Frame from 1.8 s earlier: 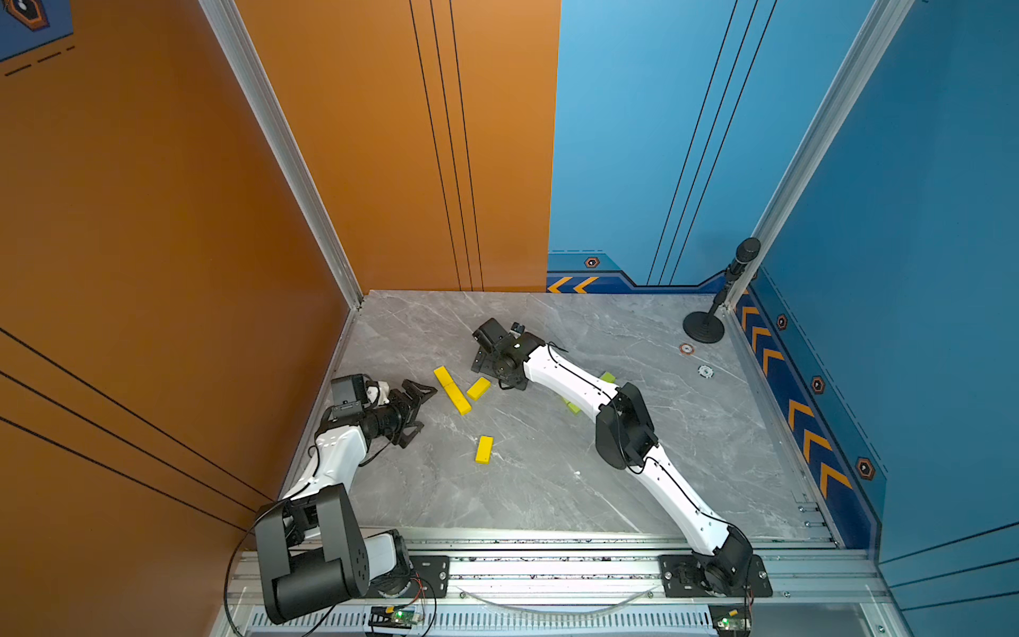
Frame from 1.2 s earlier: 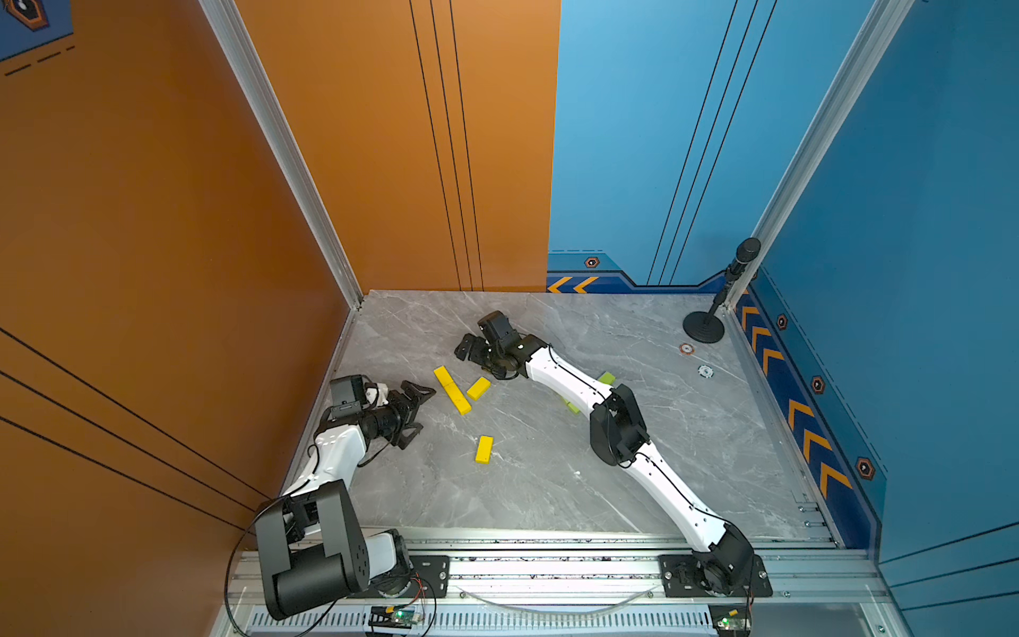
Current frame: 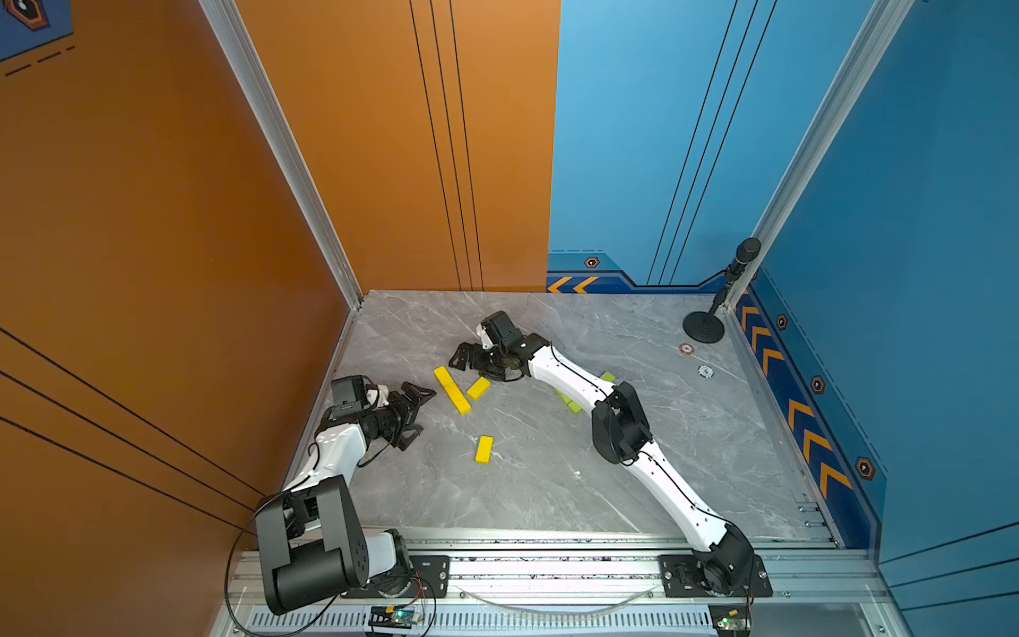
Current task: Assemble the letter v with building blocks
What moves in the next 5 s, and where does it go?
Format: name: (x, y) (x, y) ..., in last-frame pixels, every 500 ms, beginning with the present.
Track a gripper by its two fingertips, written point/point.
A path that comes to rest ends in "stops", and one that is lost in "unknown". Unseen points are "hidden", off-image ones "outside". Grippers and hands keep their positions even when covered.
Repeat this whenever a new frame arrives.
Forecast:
robot's left gripper: (422, 426)/(434, 393) (423, 428)/(435, 395) (423, 429)/(434, 395) (423, 427)/(433, 394) (425, 415)/(437, 382) (433, 357)/(464, 336) (465, 368)/(500, 374) (463, 376)/(492, 387) (469, 386)/(491, 395) stops
robot's right gripper: (450, 365)/(478, 374) (450, 368)/(478, 376) (450, 370)/(479, 378) (452, 370)/(481, 380) (454, 365)/(482, 375) (511, 299)/(539, 314) (613, 327)/(645, 343) (615, 352)/(647, 367) stops

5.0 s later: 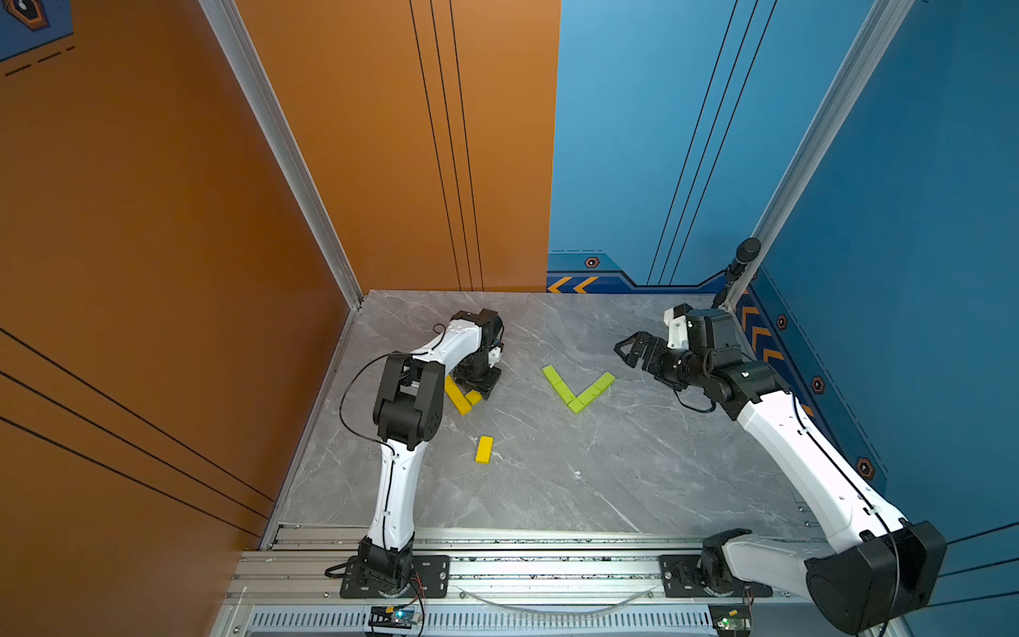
robot's left gripper: (472, 391)/(487, 398) (473, 393)/(486, 399) (472, 390)/(487, 398) (475, 383)/(490, 392) (477, 386)/(490, 393) (479, 388)/(490, 395) (478, 390)/(489, 397) (478, 389)/(488, 396) (478, 382)/(488, 391) (477, 377)/(488, 388) (478, 371)/(492, 383)
robot's right gripper: (616, 348)/(647, 365) (618, 346)/(649, 363) (618, 347)/(648, 365) (620, 346)/(650, 365) (620, 346)/(650, 365) (621, 346)/(651, 364) (621, 346)/(651, 365) (620, 344)/(650, 363) (617, 340)/(647, 360) (614, 337)/(644, 356) (595, 339)/(629, 352)

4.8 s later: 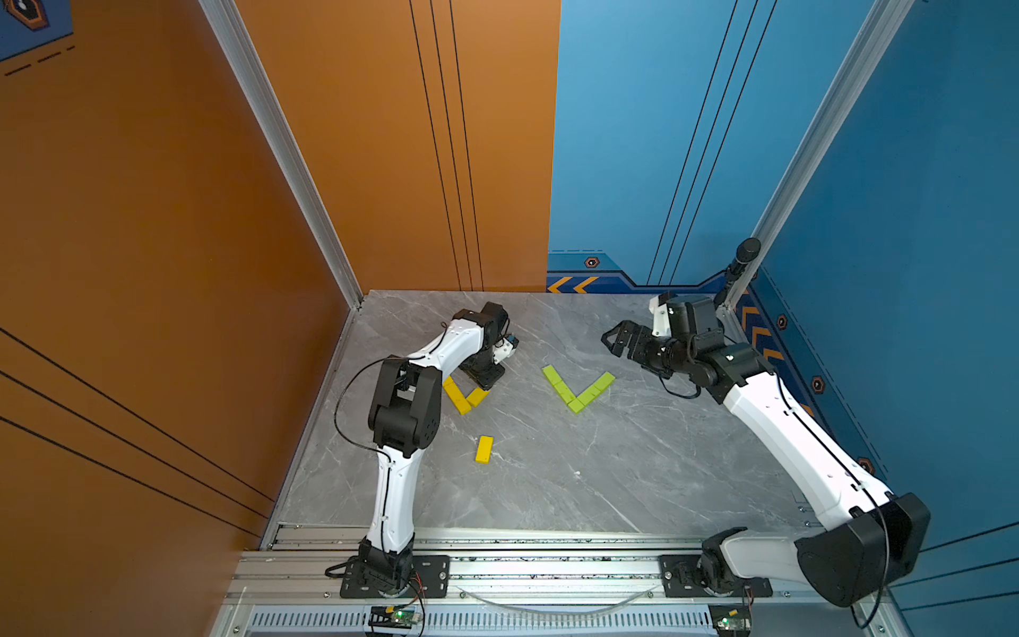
robot's left gripper: (478, 377)/(490, 388) (476, 374)/(491, 386) (476, 383)/(488, 393) (477, 390)/(487, 397) (476, 391)/(485, 399) (476, 390)/(486, 399) (477, 388)/(487, 398) (484, 359)/(502, 380) (443, 403)/(481, 419) (458, 441)/(497, 444) (466, 450)/(496, 451)

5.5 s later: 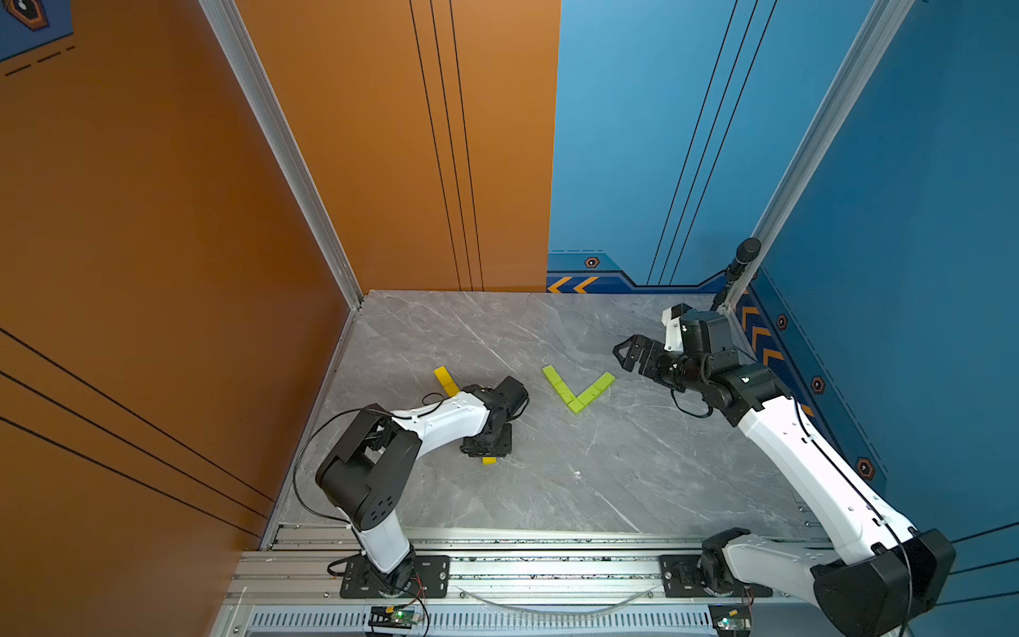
short yellow block: (489, 451) (498, 421) (498, 368) (497, 370) (496, 373) (495, 377) stops
robot's left gripper: (480, 451)/(496, 451) (496, 417)/(508, 420) (497, 361)/(506, 368) (490, 364)/(498, 370) (493, 369)/(501, 375) (495, 372)/(503, 378) stops

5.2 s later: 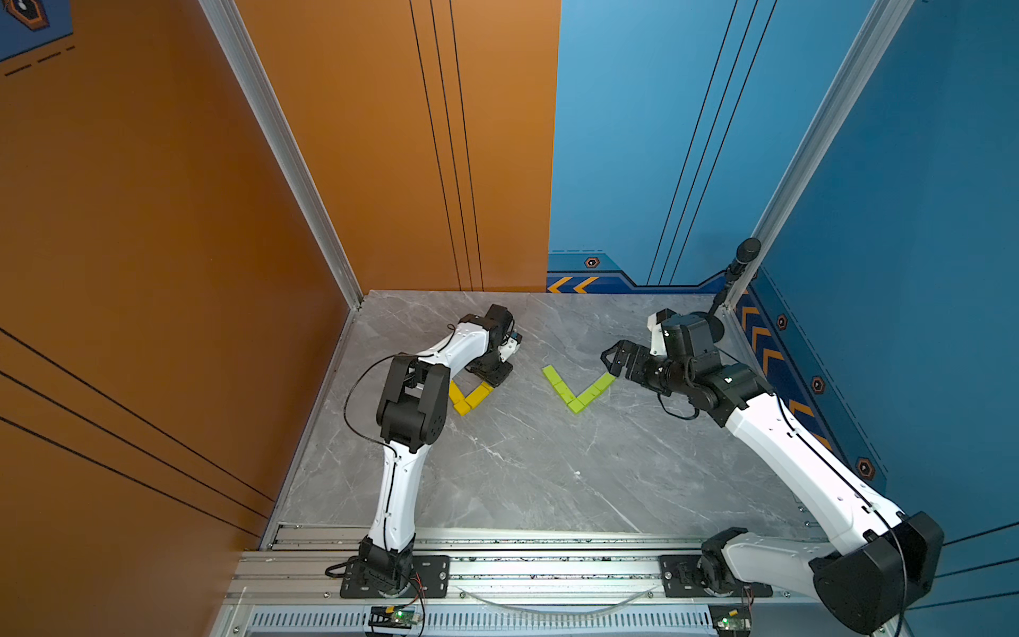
robot's left gripper: (488, 377)/(498, 384) (485, 372)/(502, 383) (471, 321)/(503, 338) (410, 343)/(451, 342) (372, 408)/(409, 385) (434, 440)/(454, 407) (445, 427)/(464, 397) (450, 415)/(469, 387) (455, 411)/(474, 383) stops
robot's right gripper: (602, 356)/(637, 371) (600, 358)/(634, 372) (622, 351)/(658, 365) (677, 363)/(718, 378) (685, 376)/(728, 390) (667, 371)/(709, 383) (663, 371)/(705, 382) stops

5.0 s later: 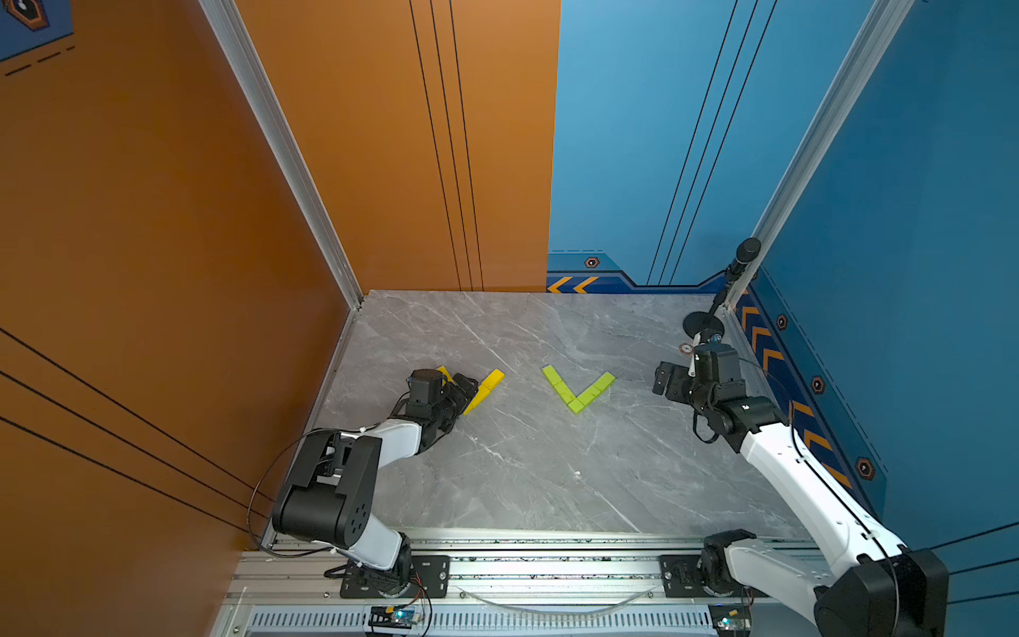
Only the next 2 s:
robot's left gripper: (459, 410)/(477, 383) (425, 402)/(447, 375) (361, 419)/(399, 399) (392, 389)/(430, 383) (392, 386)/(431, 382)
robot's right gripper: (657, 371)/(699, 382) (658, 371)/(699, 382) (669, 393)/(710, 400) (671, 391)/(710, 399) (669, 379)/(709, 387)

